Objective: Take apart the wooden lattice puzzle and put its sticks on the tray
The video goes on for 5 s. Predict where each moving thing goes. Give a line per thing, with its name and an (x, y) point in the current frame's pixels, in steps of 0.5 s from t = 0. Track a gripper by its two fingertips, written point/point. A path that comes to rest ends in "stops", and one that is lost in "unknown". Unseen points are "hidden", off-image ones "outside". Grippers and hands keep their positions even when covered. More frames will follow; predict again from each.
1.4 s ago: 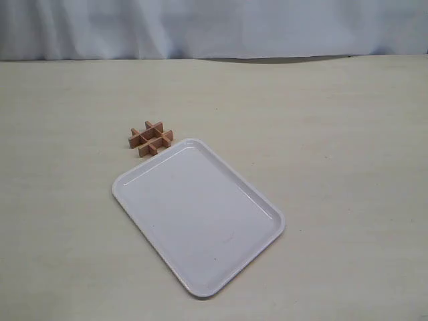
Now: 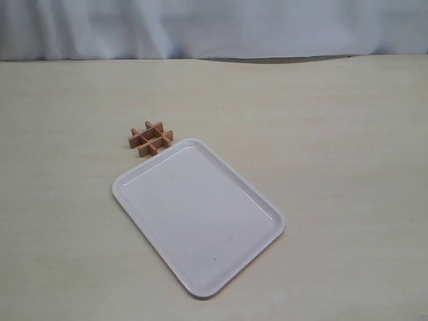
notched wooden stick: (146, 135) (146, 135) (146, 135) (146, 135) (146, 135) (146, 135) (146, 135) (146, 135) (146, 134) (149, 129) (190, 136)
robot's left gripper: outside outside (73, 147)/(73, 147) (102, 128)/(102, 128) (113, 142)/(113, 142) (108, 141)/(117, 147) (112, 136)/(126, 146) (120, 139)/(132, 150) (127, 140)/(133, 145) (124, 127)/(126, 128) (132, 81)/(135, 83)

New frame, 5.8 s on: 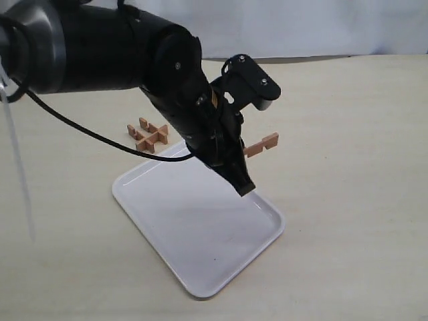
notched wooden stick: (255, 148) (250, 176) (240, 192) (238, 208) (239, 218) stops
notched wooden stick: (152, 139) (152, 139) (152, 139) (152, 139) (152, 139) (152, 139) (152, 139) (152, 139) (152, 139) (152, 139) (149, 110)
robot's left gripper: (234, 162)/(235, 165) (229, 197)/(231, 199) (219, 211)/(221, 214) (213, 206)/(225, 222) (202, 137)/(223, 165) (79, 77)/(108, 94) (99, 111)/(124, 125) (123, 134)/(144, 150) (131, 140)/(142, 148) (136, 145)/(146, 153) (137, 123)/(140, 124)

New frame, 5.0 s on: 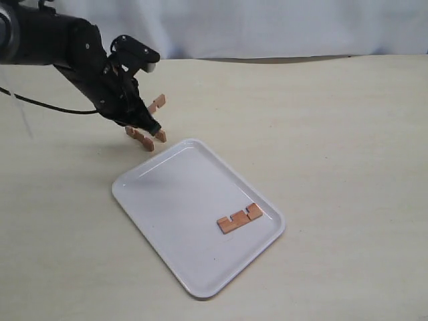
notched wooden stick: (149, 110) (224, 160) (217, 189) (217, 192) (215, 196) stops
robot's left gripper: (137, 123)/(140, 124) (208, 170)/(210, 172) (202, 201)/(204, 204) (194, 188)/(209, 206) (147, 102)/(179, 122) (111, 120)/(145, 126) (118, 124)/(151, 130) (121, 128)/(153, 135) (126, 133)/(149, 138) (128, 139)/(147, 143) (128, 139)/(147, 143)

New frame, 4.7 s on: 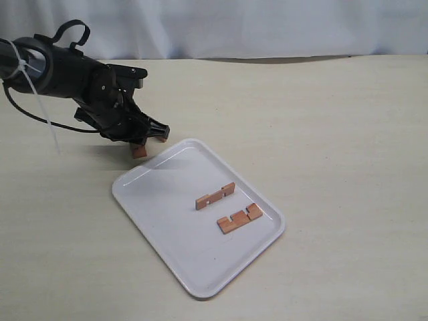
notched wooden stick: (138, 145) (138, 145) (153, 153) (167, 160) (182, 168) (183, 173) (185, 179) (187, 185) stops
robot's left gripper: (129, 139)/(146, 143) (122, 141)/(152, 147) (129, 145)/(143, 148) (114, 120)/(129, 127) (182, 164)/(193, 176) (181, 170)/(196, 186) (185, 124)/(206, 145) (120, 86)/(148, 92) (128, 108)/(154, 112) (132, 113)/(158, 116) (135, 119)/(161, 121)

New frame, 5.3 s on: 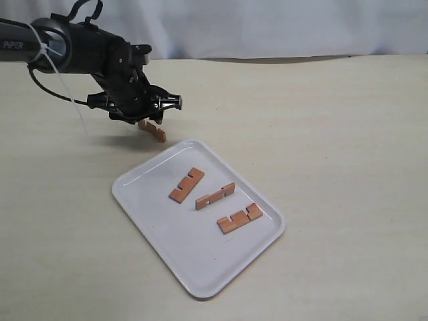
notched wooden stick: (151, 129) (145, 132) (136, 118) (146, 134) (155, 149) (165, 164) stops
robot's left gripper: (136, 121)/(162, 122) (148, 127)/(149, 127) (141, 118)/(142, 118) (174, 154)/(175, 154) (141, 143)/(165, 158) (38, 142)/(38, 142) outside outside outside outside outside

